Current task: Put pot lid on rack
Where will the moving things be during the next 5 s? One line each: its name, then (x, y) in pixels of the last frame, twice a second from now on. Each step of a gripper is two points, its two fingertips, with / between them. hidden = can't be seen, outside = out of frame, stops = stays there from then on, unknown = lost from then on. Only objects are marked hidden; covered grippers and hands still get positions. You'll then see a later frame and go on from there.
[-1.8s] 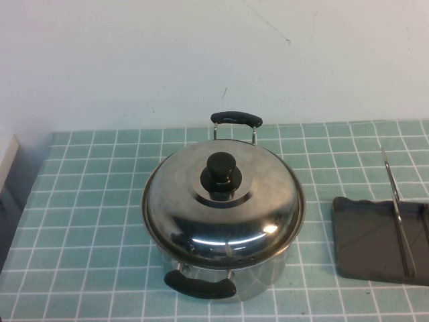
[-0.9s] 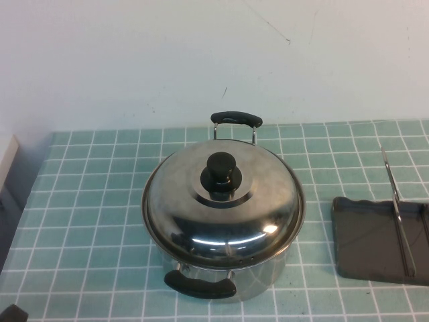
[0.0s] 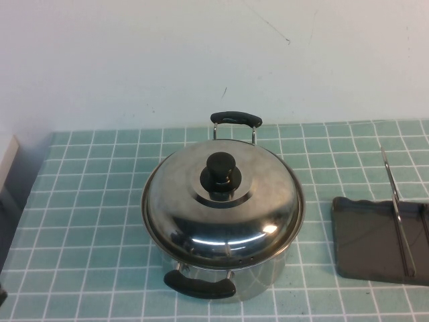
steel pot lid with black knob: (223, 201) (223, 201) (223, 201) (224, 191) (255, 169) (267, 182) (302, 174) (306, 186) (321, 171) (370, 120) (415, 109)
left gripper: outside (137, 142)/(188, 173) (208, 130)/(253, 156) (210, 126)/(245, 144) (217, 90)/(249, 101) (225, 97)/(258, 107) (253, 87)/(283, 101) (262, 94)/(292, 110) (271, 109)/(299, 126) (235, 113)/(262, 128) (161, 105)/(187, 127)
right gripper: outside outside outside outside outside outside outside outside (361, 135)/(383, 158) (363, 122)/(383, 127) (405, 121)/(420, 126)

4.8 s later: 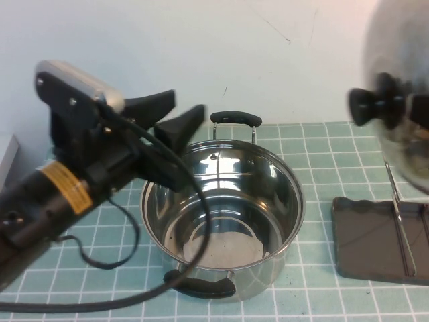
steel pot lid with black knob: (414, 93) (416, 134) (418, 167) (420, 184) (423, 195) stops
left gripper: (173, 93)/(203, 107) (143, 124)/(164, 157) (119, 148)/(136, 191) (104, 161)/(125, 200) (21, 157)/(45, 211) outside outside outside outside outside outside
right gripper: (409, 107)/(424, 111) (398, 141)/(415, 150) (392, 161)/(412, 174) (393, 162)/(417, 173) outside outside outside outside outside outside outside

